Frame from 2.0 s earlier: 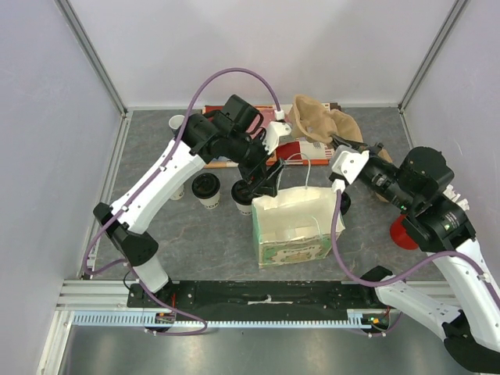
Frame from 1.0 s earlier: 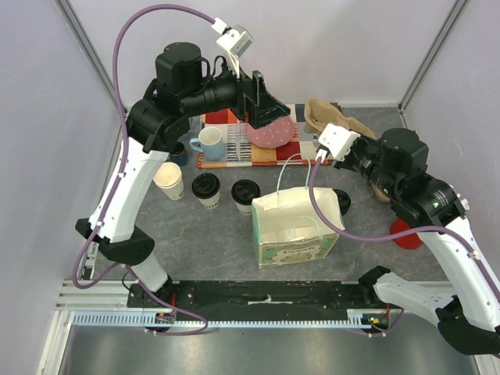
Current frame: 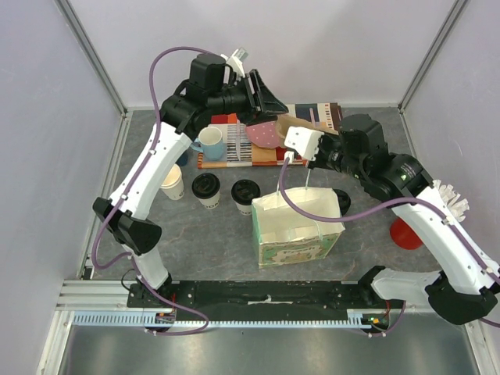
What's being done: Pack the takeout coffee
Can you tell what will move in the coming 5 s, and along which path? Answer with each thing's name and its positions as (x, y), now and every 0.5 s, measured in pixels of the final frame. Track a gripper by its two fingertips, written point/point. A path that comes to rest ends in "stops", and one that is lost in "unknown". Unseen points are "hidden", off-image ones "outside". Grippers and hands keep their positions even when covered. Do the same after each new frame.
brown cardboard cup carrier: (315, 130) (315, 130) (314, 129) (312, 128) (309, 130) (305, 129) (302, 129) (305, 131) (316, 146) (317, 143) (318, 139)
robot's left gripper: (278, 116)/(287, 110) (275, 122)/(286, 113) (283, 121)/(283, 121) (279, 120)/(279, 120) (276, 120)/(276, 120) (268, 120)/(268, 120) (268, 121)/(268, 121) (270, 122)/(270, 122) (283, 137)/(283, 137) (289, 125)/(289, 125) (288, 121)/(288, 121)
robot's right gripper: (317, 142)/(317, 142) (320, 140)/(320, 140) (315, 139)/(315, 139) (302, 150)/(315, 129) (303, 86)/(319, 96) (289, 106)/(316, 125) (288, 125)/(317, 133) (291, 129)/(318, 133) (308, 141)/(332, 143) (309, 137)/(332, 139) (308, 134)/(327, 138)

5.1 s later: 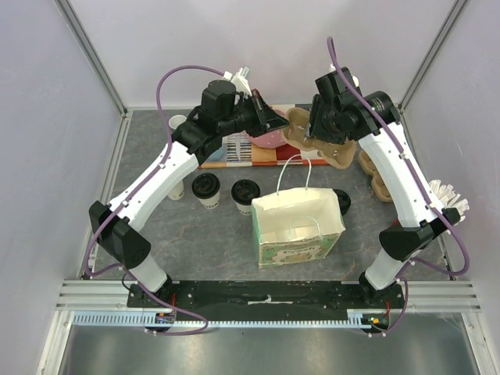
brown cardboard cup carrier: (319, 138) (324, 139) (326, 136) (322, 176) (304, 191) (301, 200) (301, 207) (302, 212) (304, 217) (307, 223) (307, 223)
robot's left gripper: (287, 122)/(287, 122) (283, 132)/(293, 128) (267, 132)/(279, 139) (265, 184)/(273, 197) (266, 195)/(271, 202) (268, 201)/(268, 201) (267, 200)/(267, 200) (269, 197)/(269, 197) stops
robot's right gripper: (310, 135)/(327, 139) (319, 135)/(334, 138) (324, 130)/(338, 132) (320, 175)/(331, 176) (298, 189)/(309, 190) (294, 195)/(306, 195) (296, 206)/(309, 205) (293, 208)/(306, 206) (300, 216)/(312, 213) (300, 223)/(312, 220) (288, 226)/(315, 220)

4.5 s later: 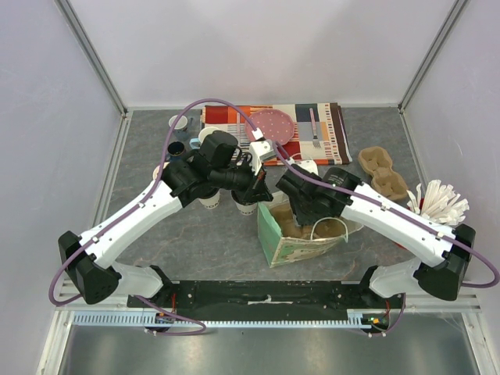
brown cardboard cup carrier: (307, 223) (307, 223) (306, 221) (306, 212) (303, 217) (303, 244) (301, 234) (299, 253) (301, 248) stops
green and cream paper bag: (305, 226) (303, 222) (301, 216) (301, 205) (297, 218) (306, 237) (304, 239) (304, 249) (306, 235) (305, 232) (305, 230)
robot's left gripper: (273, 198)/(273, 198) (273, 198)/(273, 198) (273, 196)/(273, 196) (279, 193)/(279, 193) (277, 205)/(277, 205) (273, 216)/(273, 216) (270, 218)/(270, 218) (271, 225)/(271, 225) (276, 206)/(276, 214) (278, 165)/(282, 192) (234, 160)/(244, 183)
robot's right gripper: (300, 223)/(313, 220) (288, 226)/(314, 220) (290, 226)/(320, 218) (279, 215)/(310, 207) (275, 196)/(306, 189) (285, 185)/(317, 182) (325, 179)/(355, 185) (315, 189)/(346, 194) (313, 178)/(345, 179) (308, 160)/(341, 155) (331, 146)/(366, 140)

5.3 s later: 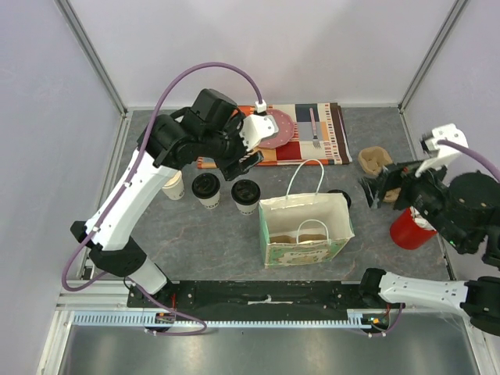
robot's left gripper: (238, 148)/(248, 171) (234, 151)/(243, 169) (234, 175)/(232, 190) (233, 181)/(227, 193) (243, 191)/(235, 202) (245, 181)/(238, 189) (246, 179)/(238, 188) (241, 189)/(235, 196) (238, 192)/(235, 196) (236, 195)/(235, 197) (236, 197)/(233, 200)
robot's right gripper: (358, 174)/(394, 162) (376, 165)/(408, 158) (305, 164)/(344, 153) (265, 120)/(298, 120) (302, 116)/(334, 119) (313, 130)/(344, 133) (309, 132)/(340, 134) stops

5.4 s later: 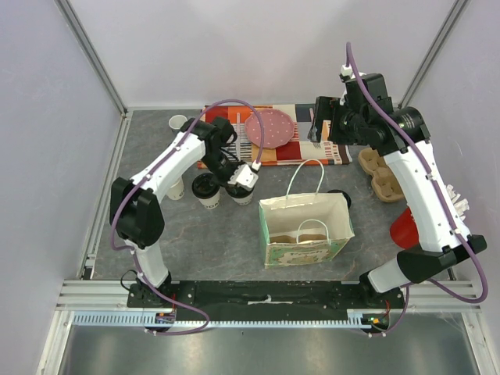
white coffee cup with black lid: (240, 188) (239, 160) (247, 157) (261, 182) (278, 205) (281, 209) (285, 215) (286, 220) (284, 230) (285, 231) (281, 234)
robot's left gripper: (236, 193)/(236, 193) (239, 166)/(239, 166) (249, 159)/(249, 159) (256, 194)/(256, 194) (281, 203)/(281, 203) (291, 205)/(291, 205) (294, 214)/(294, 214) (295, 225)/(295, 225) (292, 235)/(292, 235) (293, 232)/(293, 232) (288, 237)/(288, 237)
robot's right gripper: (311, 135)/(342, 137) (312, 134)/(342, 137) (316, 134)/(346, 139) (320, 142)/(351, 147) (336, 153)/(367, 160) (347, 161)/(378, 169) (344, 165)/(376, 173) (345, 167)/(377, 176) stops

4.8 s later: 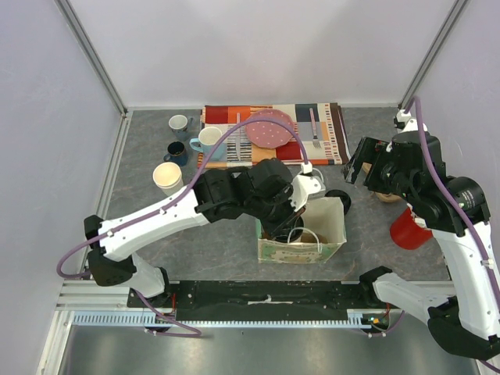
white coffee cup with black lid: (286, 230) (278, 237) hidden hidden hidden hidden (274, 232) stops
robot's left gripper: (293, 233)/(293, 233) (283, 241)/(283, 241) (284, 244)/(284, 244) (284, 243)/(284, 244) (281, 240)/(283, 246) (283, 234)/(286, 243) (284, 224)/(288, 237) (286, 212)/(291, 231) (282, 185)/(291, 210) (224, 138)/(237, 154) (195, 174)/(196, 186)
robot's right gripper: (345, 169)/(376, 177) (343, 169)/(375, 177) (343, 170)/(374, 177) (340, 170)/(371, 177) (339, 168)/(370, 176) (338, 166)/(369, 173) (336, 166)/(367, 172) (331, 165)/(362, 171) (327, 158)/(357, 163) (321, 153)/(351, 156) (321, 157)/(351, 158)

